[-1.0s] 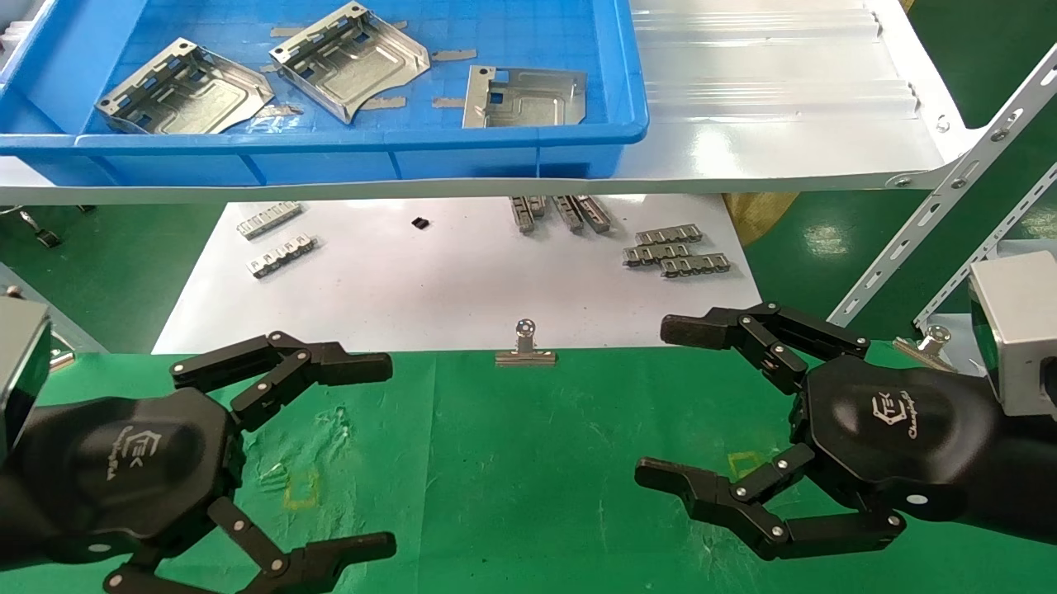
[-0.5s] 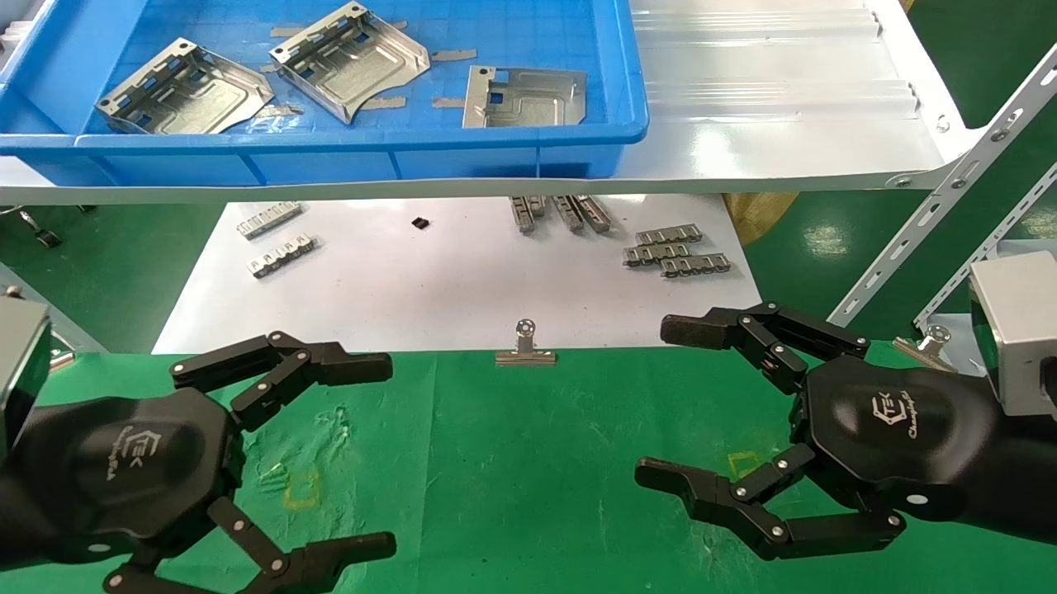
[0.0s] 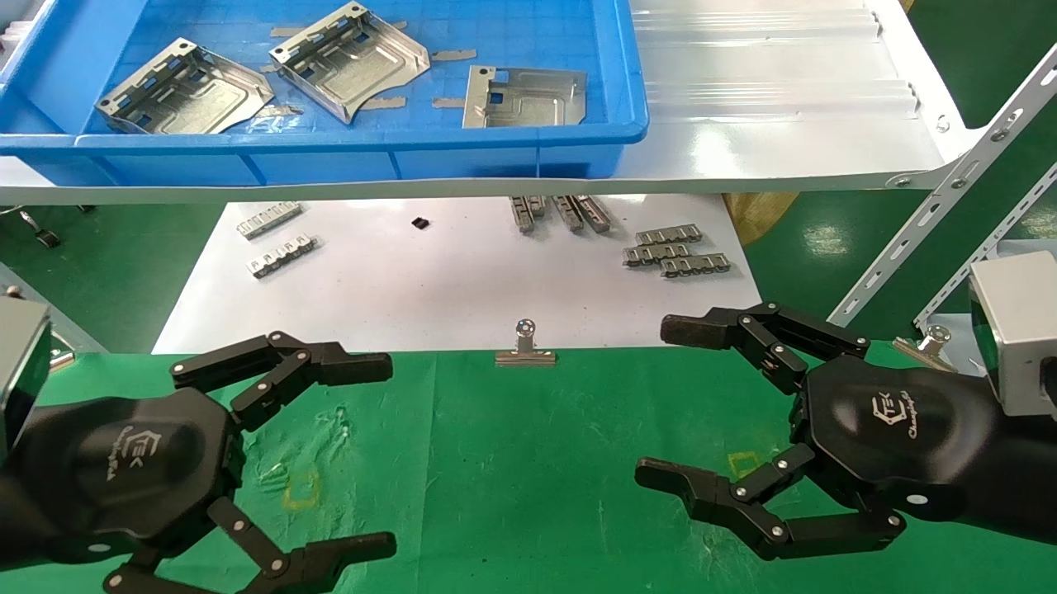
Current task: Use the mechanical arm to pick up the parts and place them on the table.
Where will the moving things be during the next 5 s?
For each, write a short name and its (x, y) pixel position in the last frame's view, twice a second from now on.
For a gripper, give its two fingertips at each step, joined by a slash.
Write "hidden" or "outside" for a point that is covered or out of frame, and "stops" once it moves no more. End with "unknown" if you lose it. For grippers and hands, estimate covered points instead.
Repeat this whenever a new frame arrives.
stamped metal bracket: (350, 63) (350, 63) (350, 63) (350, 63) (350, 63) (350, 63) (350, 63) (342, 55) (340, 11) (422, 110) (365, 333)
robot's left gripper: (373, 537)/(372, 390) (373, 537)/(372, 390) (373, 537)/(372, 390) (373, 405)/(360, 276) (370, 32)/outside (363, 40)/outside (351, 47)/(303, 11) (324, 29)/(299, 11) outside (417, 54)/(412, 40) (371, 307)/(370, 293)
robot's right gripper: (645, 465)/(663, 322) (644, 463)/(662, 323) (634, 443)/(649, 333) (624, 409)/(632, 356) (624, 387)/(626, 375) (624, 385)/(625, 377) (624, 397)/(629, 366) (629, 429)/(642, 342) (641, 458)/(658, 325) stops

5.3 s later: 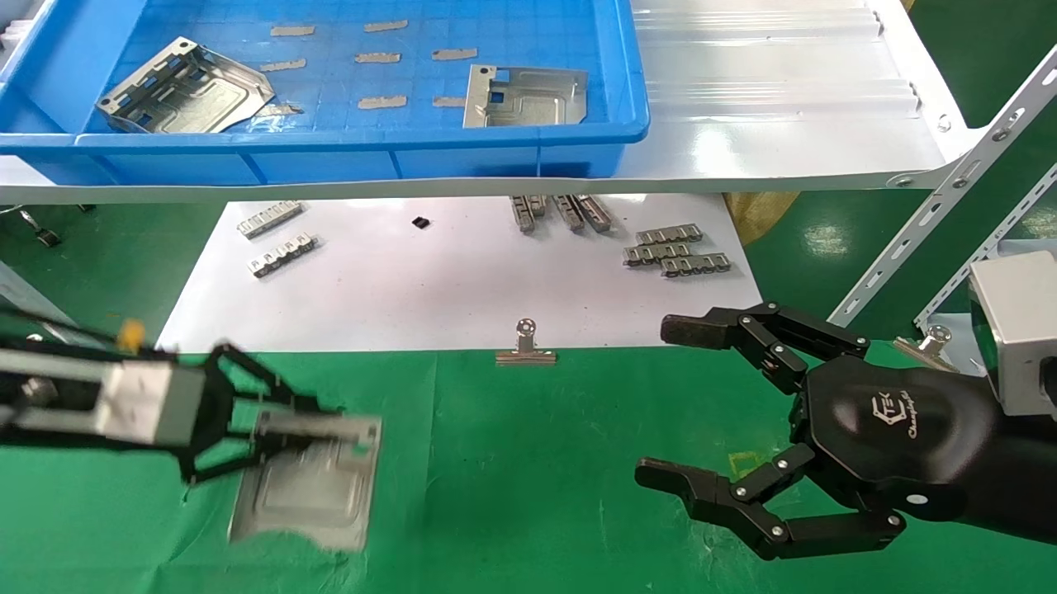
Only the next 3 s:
robot's left gripper: (331, 417)/(333, 404) (304, 448)/(306, 436) (309, 435)/(312, 418) (316, 411)/(315, 367) (323, 422)/(318, 350) (353, 430)/(343, 343) (371, 442)/(361, 344)

